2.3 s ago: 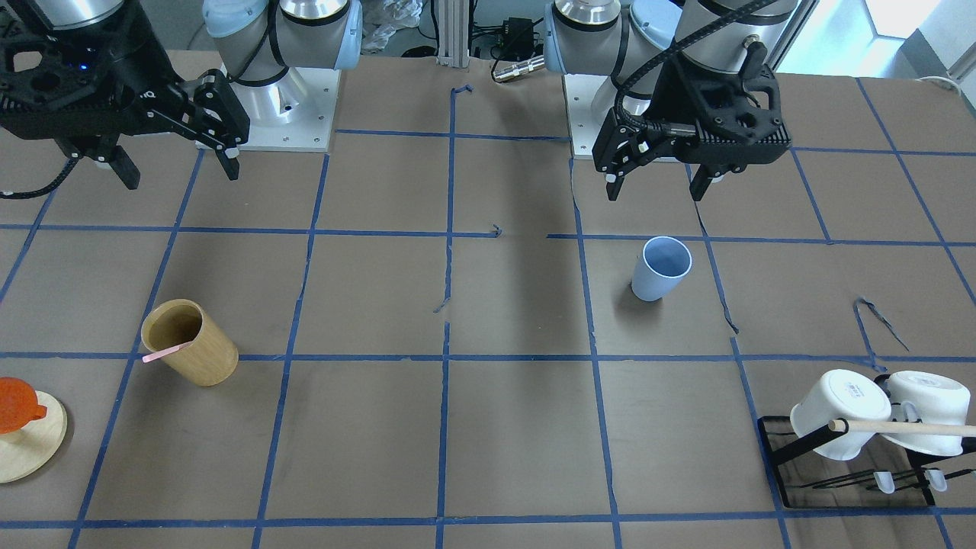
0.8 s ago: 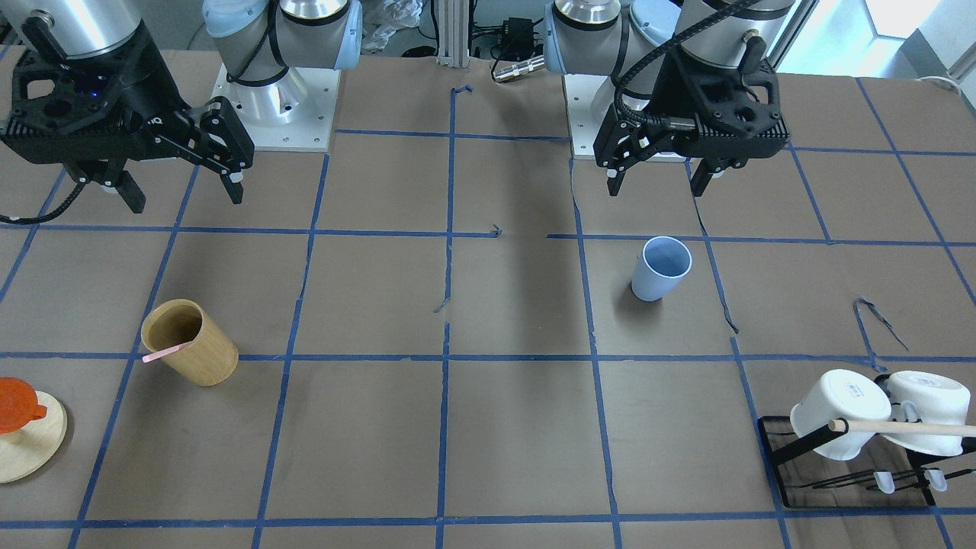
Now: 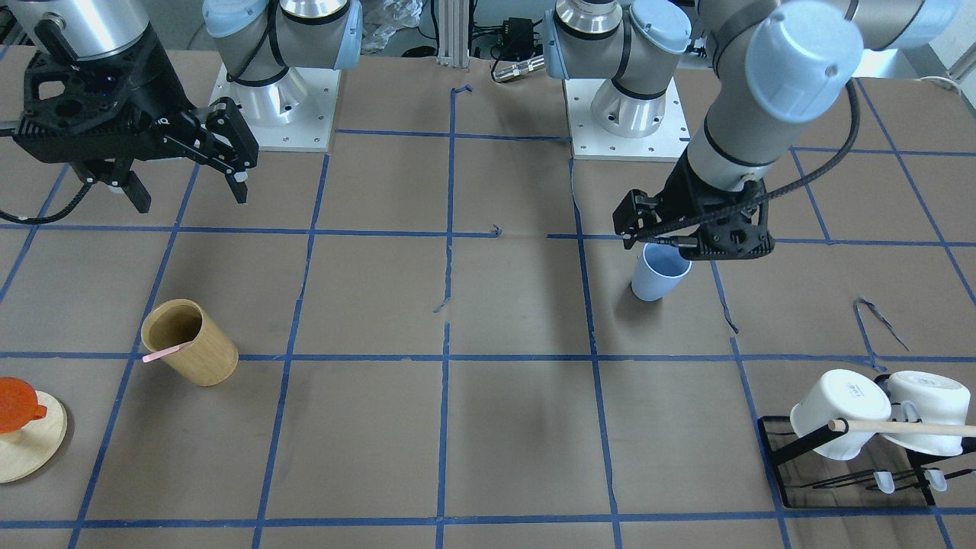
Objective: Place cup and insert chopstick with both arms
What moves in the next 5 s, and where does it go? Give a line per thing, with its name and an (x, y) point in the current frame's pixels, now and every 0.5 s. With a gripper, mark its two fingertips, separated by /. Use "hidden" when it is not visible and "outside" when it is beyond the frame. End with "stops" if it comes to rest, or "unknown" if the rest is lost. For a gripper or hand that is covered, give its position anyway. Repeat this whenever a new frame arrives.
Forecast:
light blue cup: (660, 268) (660, 268) (660, 268) (632, 294) (593, 329) (542, 367) (487, 392) (458, 399) (432, 406) stops
robot's left gripper: (695, 236)/(630, 238) (681, 250)/(625, 249) (670, 251)/(630, 251) (650, 263)/(648, 263) (611, 300)/(608, 300) (530, 347)/(527, 347) (447, 380)/(444, 380) (426, 384)/(423, 384) (466, 377)/(415, 377) (537, 281)/(465, 279) (594, 200)/(524, 199)
robot's right gripper: (243, 200)/(154, 209) (240, 201)/(151, 209) (235, 201)/(145, 208) (213, 230)/(124, 236) (193, 309)/(108, 314) (180, 346)/(97, 350) (193, 354)/(115, 360) (200, 344)/(126, 355) (198, 347)/(134, 360) (186, 340)/(138, 351) (171, 342)/(150, 347)

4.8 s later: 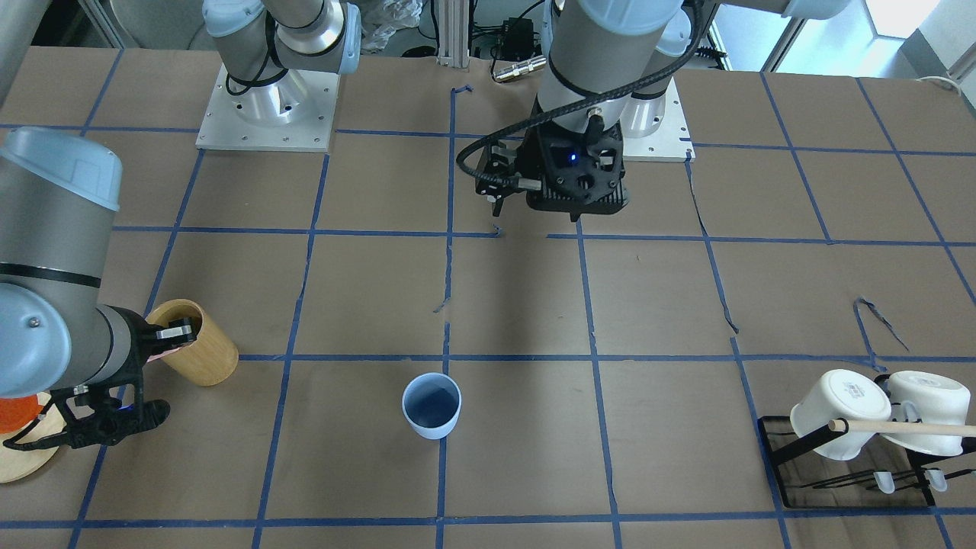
pink chopstick: (174, 349) hidden hidden hidden (179, 333) (222, 307) (270, 287) (398, 358) (409, 371) (411, 380) (413, 387)
robot's left gripper: (570, 216)/(500, 214) (643, 199)/(571, 197) (676, 196)/(599, 190) stops
robot's right gripper: (176, 340)/(142, 348) (177, 343)/(158, 348) (177, 347)/(160, 351) (170, 351)/(161, 353) (159, 330)/(151, 332) (149, 260)/(138, 262) (265, 266)/(255, 268) (399, 335)/(390, 337) (424, 354)/(416, 356) (422, 359)/(414, 360) (422, 362)/(398, 367)

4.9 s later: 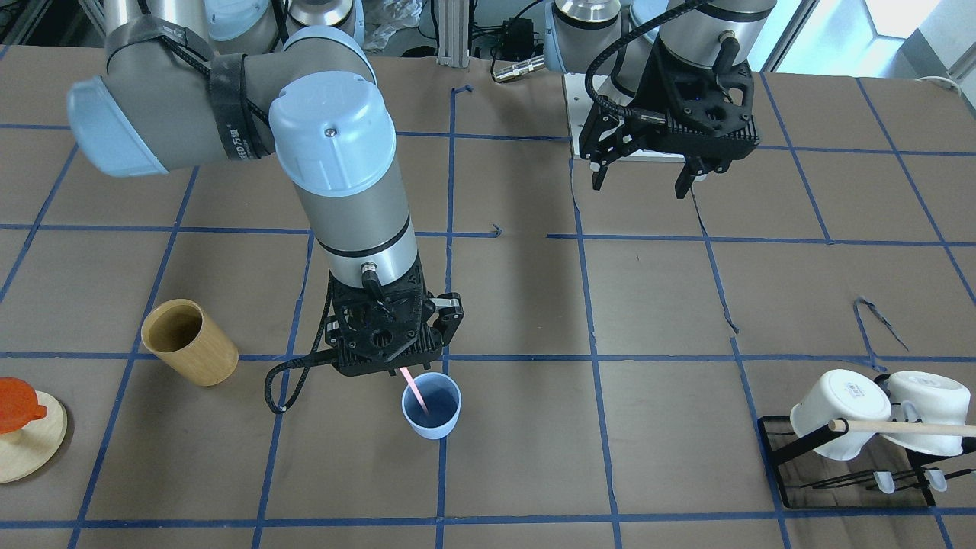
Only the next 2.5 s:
robot's right gripper: (421, 363)/(403, 366) (403, 349)/(338, 359) (265, 295)/(190, 309) (251, 181)/(165, 197) (263, 176)/(178, 194) (267, 188)/(183, 206)

